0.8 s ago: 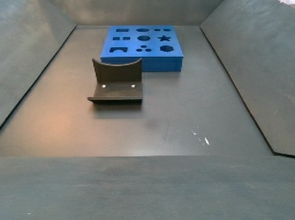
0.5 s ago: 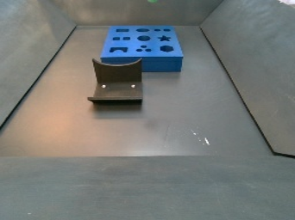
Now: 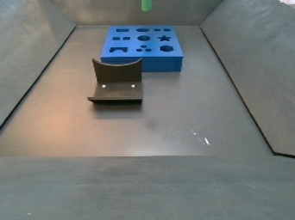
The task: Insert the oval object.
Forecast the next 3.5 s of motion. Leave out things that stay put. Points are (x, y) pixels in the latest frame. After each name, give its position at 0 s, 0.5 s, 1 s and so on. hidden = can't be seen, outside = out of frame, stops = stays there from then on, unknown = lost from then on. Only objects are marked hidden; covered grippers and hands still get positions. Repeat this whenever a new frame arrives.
green oval peg: (147, 5) (149, 9) (147, 10) (145, 11) (144, 13) (143, 15) stops

